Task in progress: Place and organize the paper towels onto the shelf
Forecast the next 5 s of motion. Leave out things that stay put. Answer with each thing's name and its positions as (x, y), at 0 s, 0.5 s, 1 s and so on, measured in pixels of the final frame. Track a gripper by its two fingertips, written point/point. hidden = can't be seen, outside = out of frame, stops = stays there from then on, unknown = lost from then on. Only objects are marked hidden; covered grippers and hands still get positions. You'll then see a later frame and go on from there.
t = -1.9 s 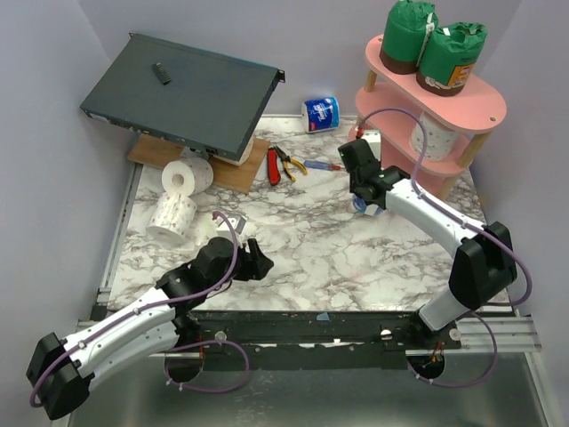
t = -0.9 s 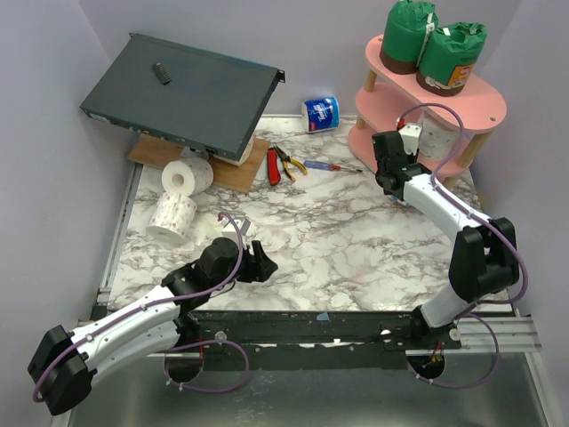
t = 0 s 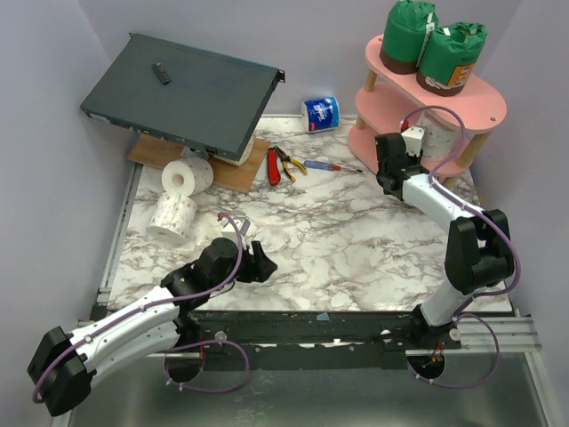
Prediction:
blue-wrapped paper roll: hidden hidden hidden hidden (418, 187) (419, 186) (421, 184) (422, 181) (425, 179) stops
robot's left gripper: (260, 263)/(276, 265) (259, 263)/(275, 265) (258, 265)/(274, 267) (258, 265)/(274, 267) (271, 258)/(287, 260) (278, 255)/(293, 257) (277, 255)/(292, 257) (274, 259)/(290, 261) (272, 259)/(288, 260) stops
robot's right gripper: (407, 172)/(415, 174) (410, 172)/(418, 175) (414, 171)/(425, 176) (412, 170)/(428, 177) (412, 168)/(430, 176) (416, 161)/(436, 173) (402, 198)/(425, 217) (410, 203)/(431, 224) (409, 195)/(425, 214) (408, 189)/(421, 204) (412, 186)/(424, 198)

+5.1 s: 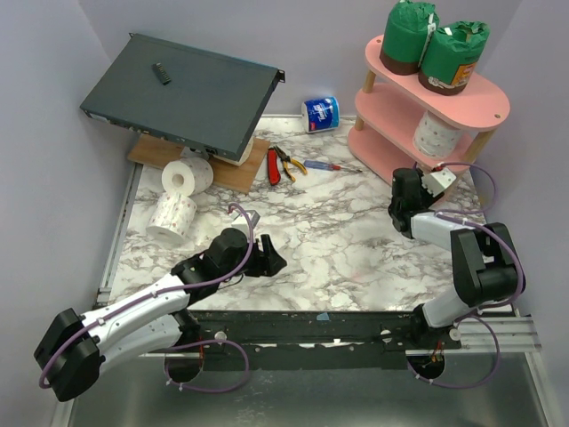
robot's left gripper: (269, 260)/(285, 261) (269, 261)/(285, 262) (269, 260)/(285, 262) (260, 256)/(277, 257) (224, 240)/(252, 236) (205, 248)/(233, 238) (191, 249)/(215, 231) (173, 248)/(190, 221) (169, 243)/(175, 215) (164, 243)/(167, 215) (163, 235)/(165, 209)
robot's right gripper: (413, 184)/(424, 196) (412, 180)/(427, 195) (408, 174)/(427, 192) (370, 197)/(391, 208) (307, 243)/(329, 244) (298, 255)/(319, 253) (306, 250)/(328, 247) (313, 248)/(334, 244) (313, 253)/(333, 248) (317, 251)/(336, 246) (319, 253)/(338, 247)

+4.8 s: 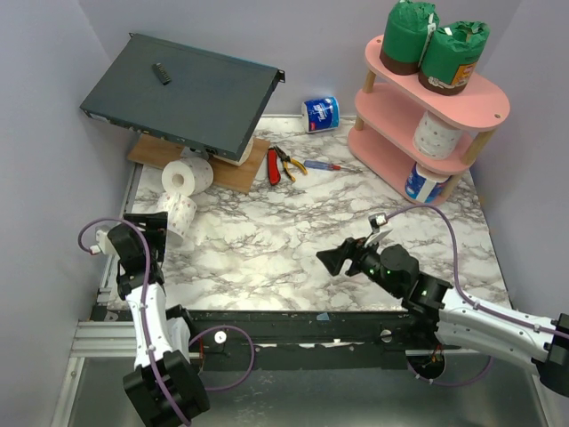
white dotted paper roll: (172, 219) (172, 219) (172, 219) (173, 219) (179, 223) (208, 229) (251, 228) (293, 224) (312, 227) (315, 232) (315, 234)
robot's left gripper: (161, 239)/(164, 212) (164, 234)/(166, 209) (168, 235)/(170, 213) (168, 226)/(169, 217) (170, 225)/(171, 218) (198, 227)/(203, 222) (247, 239)/(256, 238) (292, 228)/(302, 230) (312, 227)/(321, 231) (315, 233)/(324, 238) (307, 223)/(327, 233)
robot's right gripper: (318, 252)/(337, 247) (320, 252)/(339, 247) (321, 252)/(340, 247) (321, 253)/(340, 248) (321, 253)/(341, 248) (321, 254)/(341, 249) (327, 245)/(349, 242) (346, 235)/(372, 241) (356, 234)/(382, 243) stops

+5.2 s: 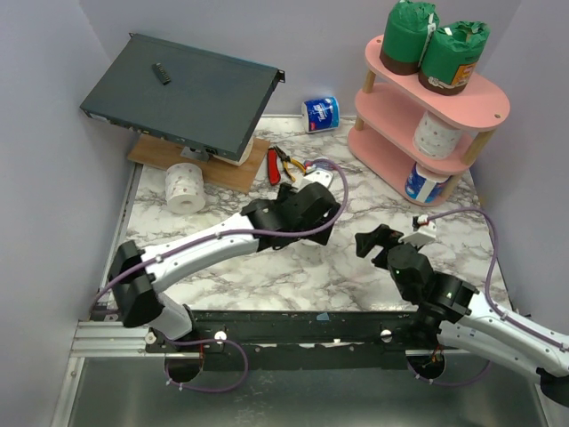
white dotted paper roll: (315, 234) (315, 234) (315, 234) (315, 234) (318, 232) (328, 227) (339, 221) (345, 218) (344, 217) hidden hidden
robot's left gripper: (291, 216)/(323, 228) (279, 232)/(310, 231) (287, 230)/(311, 222) (294, 228)/(312, 222) (301, 228)/(309, 225) (327, 206)/(331, 205) (330, 210)/(336, 208) (313, 208)/(341, 203) (274, 241)/(301, 237) (259, 255)/(285, 252) (258, 258)/(284, 255)
robot's right gripper: (358, 233)/(384, 242) (364, 231)/(388, 242) (363, 234)/(387, 243) (363, 234)/(387, 243) (363, 234)/(387, 243) (364, 234)/(388, 243) (366, 228)/(391, 237) (360, 227)/(388, 233) (325, 217)/(356, 211) (313, 215)/(338, 208) (318, 217)/(340, 210)

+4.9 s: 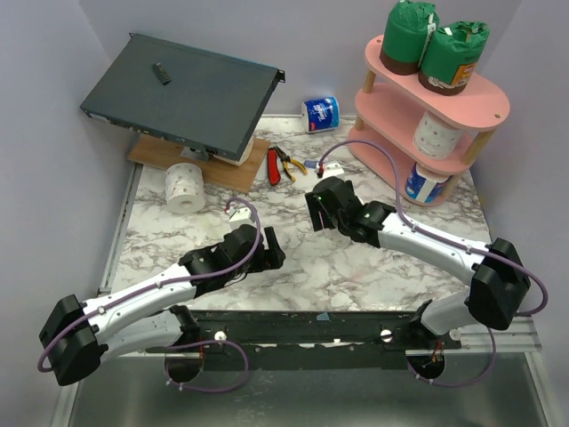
white dotted paper roll: hidden hidden (343, 216) (345, 191) (360, 149) (379, 122) (395, 113) (403, 116) stops
robot's right gripper: (317, 216)/(340, 208) (319, 218)/(342, 210) (327, 215)/(337, 211) (328, 195)/(337, 191) (352, 136)/(361, 135) (361, 122)/(370, 120) (377, 111)/(387, 111) (385, 109)/(394, 109) (386, 108)/(397, 108) (385, 106)/(404, 106) (384, 106)/(406, 105)

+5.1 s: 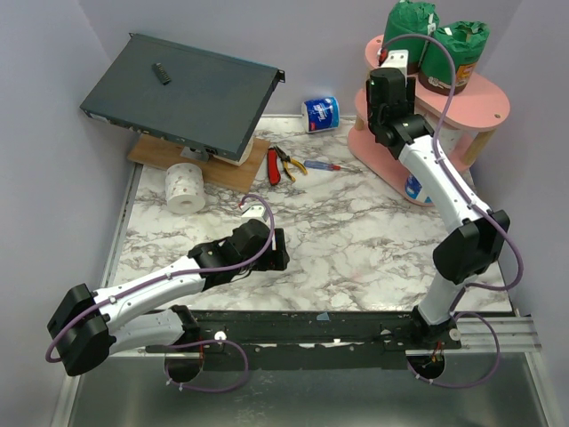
robot's right gripper: (384, 105)/(406, 105) (377, 102)/(400, 101) (362, 138)/(368, 138) (363, 131)/(369, 132) (368, 131)/(374, 133) (376, 130)/(382, 132) (382, 130)/(389, 132) (386, 127)/(394, 130) (391, 127)/(400, 130) (380, 129)/(397, 133) (361, 122)/(383, 127)

